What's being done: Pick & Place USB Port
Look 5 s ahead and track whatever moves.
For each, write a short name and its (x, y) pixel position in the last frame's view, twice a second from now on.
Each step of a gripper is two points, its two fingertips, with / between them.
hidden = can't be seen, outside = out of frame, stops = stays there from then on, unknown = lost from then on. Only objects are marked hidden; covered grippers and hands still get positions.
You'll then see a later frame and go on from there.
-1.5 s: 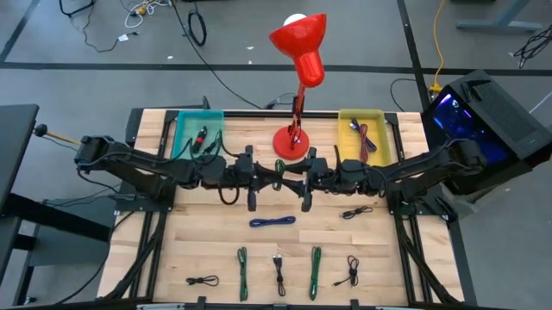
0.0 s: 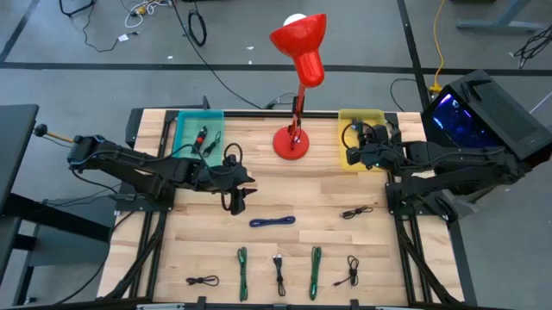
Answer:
blue bundled cable: (273, 221) (273, 221) (273, 221) (273, 221) (273, 221) (273, 221) (273, 218) (276, 199) (271, 171) (280, 164) (291, 164)
robot's left gripper: (255, 181)/(257, 190) (255, 181)/(257, 190) (255, 181)/(257, 190) (254, 191)/(255, 199) (264, 211)/(264, 219) (267, 218)/(267, 226) (268, 221)/(268, 226) (269, 203)/(269, 204) (267, 172)/(268, 174) (280, 168)/(280, 169) (290, 169)/(290, 170)
robot's right gripper: (360, 135)/(360, 134) (371, 136)/(372, 136) (366, 136)/(376, 134) (332, 140)/(341, 135) (313, 155)/(318, 148) (299, 169)/(303, 160) (297, 169)/(301, 160) (298, 171)/(303, 163) (296, 173)/(298, 162) stops

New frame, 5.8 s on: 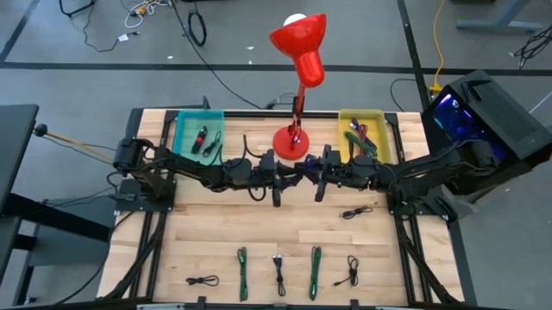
blue bundled cable: (304, 167) (332, 152) (354, 135) (351, 138) stops
robot's left gripper: (301, 173)/(303, 179) (289, 180)/(291, 187) (264, 190)/(264, 197) (263, 193)/(264, 199) (263, 192)/(264, 199) (258, 192)/(259, 199) (244, 214)/(245, 220) (215, 254)/(217, 260) (200, 273)/(202, 280) (200, 277)/(202, 286) (203, 275)/(204, 276)
robot's right gripper: (295, 165)/(295, 165) (324, 145)/(324, 145) (358, 132)/(359, 131) (361, 133)/(362, 132) (355, 134)/(364, 133) (322, 150)/(328, 145) (308, 189)/(311, 181) (300, 219)/(299, 209) stops

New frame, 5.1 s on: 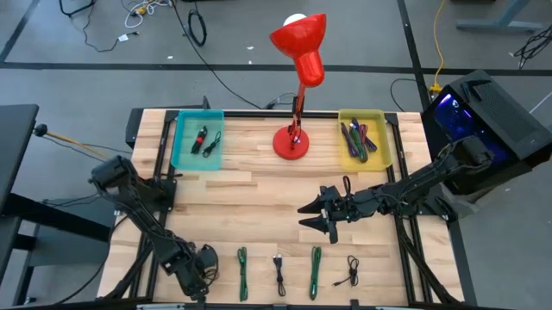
black bundled cable: (204, 276) (207, 213) (198, 170) (198, 151) (201, 139) (205, 137) (208, 138) stops
robot's left gripper: (206, 273)/(206, 274) (210, 212)/(211, 213) (198, 165)/(200, 166) (188, 156)/(190, 156) (194, 142)/(195, 142) (191, 135)/(193, 135) (195, 132)/(201, 133) (219, 146)/(224, 148) (228, 186)/(231, 190) (230, 226)/(233, 231) (235, 250)/(239, 255)

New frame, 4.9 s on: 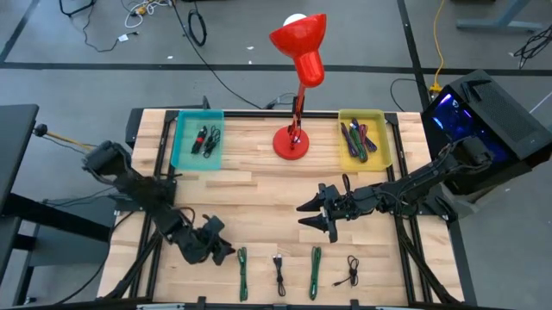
green bundled cable: (242, 273) (244, 273) (245, 273) (238, 270) (252, 244) (276, 212) (290, 211) (301, 216) (308, 208) (336, 177) (364, 146)
robot's left gripper: (232, 247)/(236, 252) (237, 253)/(242, 259) (241, 248)/(246, 253) (243, 253)/(244, 253) (254, 226)/(254, 226) (270, 193)/(270, 193) (287, 193)/(287, 193) (299, 197)/(299, 198) (294, 199)/(294, 201) (267, 220)/(267, 221) (257, 245)/(258, 247)
robot's right gripper: (298, 221)/(297, 210) (298, 221)/(297, 210) (298, 221)/(297, 210) (298, 221)/(297, 210) (299, 224)/(297, 214) (299, 223)/(297, 212) (297, 219)/(296, 207) (290, 217)/(290, 215) (295, 208)/(295, 207) (323, 171)/(323, 170) (361, 133)/(362, 133)

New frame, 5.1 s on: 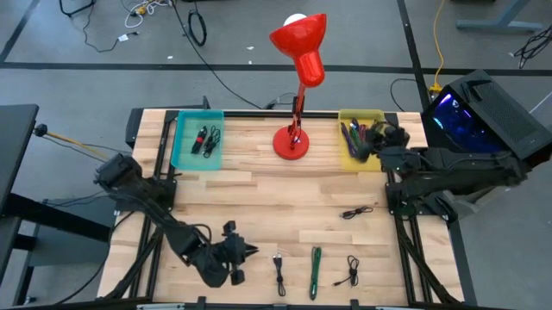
green bundled cable: (370, 139) (369, 147) stops
black bundled cable: (356, 212) (356, 212) (356, 212) (356, 212) (356, 212) (356, 212) hidden hidden hidden hidden (306, 206)
robot's left gripper: (258, 248)/(259, 250) (263, 251)/(263, 253) (263, 251)/(263, 253) (263, 251)/(263, 253) (263, 251)/(264, 253) (263, 251)/(264, 252) (263, 251)/(264, 252) (263, 251)/(264, 252) (263, 251)/(263, 252) (268, 241)/(269, 243) (292, 222)/(293, 224)
robot's right gripper: (366, 130)/(367, 130) (375, 133)/(376, 133) (376, 134)/(383, 134) (368, 138)/(377, 137) (333, 185)/(336, 181) (340, 215)/(342, 210) (344, 219)/(347, 212) (345, 220)/(349, 210) (346, 213)/(346, 212) (317, 208)/(318, 207) (299, 202)/(299, 202)

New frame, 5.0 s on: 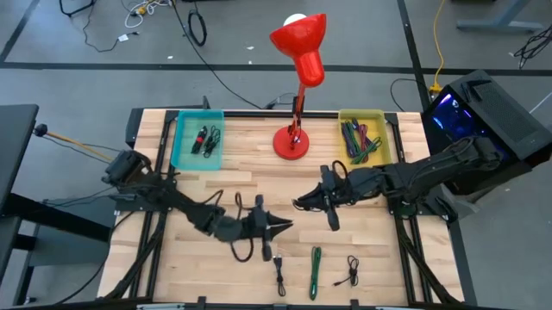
black bundled cable: (306, 206) (305, 207) (304, 203) (280, 193) (256, 183) (228, 169) (197, 153) (191, 147) hidden hidden hidden
robot's left gripper: (292, 222)/(293, 224) (303, 203)/(304, 215) (305, 196)/(305, 207) (305, 202)/(305, 203) (278, 191)/(279, 192) (226, 161)/(227, 162) (202, 154)/(202, 154) (193, 147)/(194, 147) (200, 143)/(201, 143) (196, 140)/(201, 140) (225, 153)/(228, 155)
robot's right gripper: (299, 202)/(299, 202) (299, 205)/(299, 204) (298, 204)/(298, 204) (297, 200)/(297, 198) (311, 202)/(310, 197) (308, 233)/(308, 229) (308, 239)/(307, 236) stops

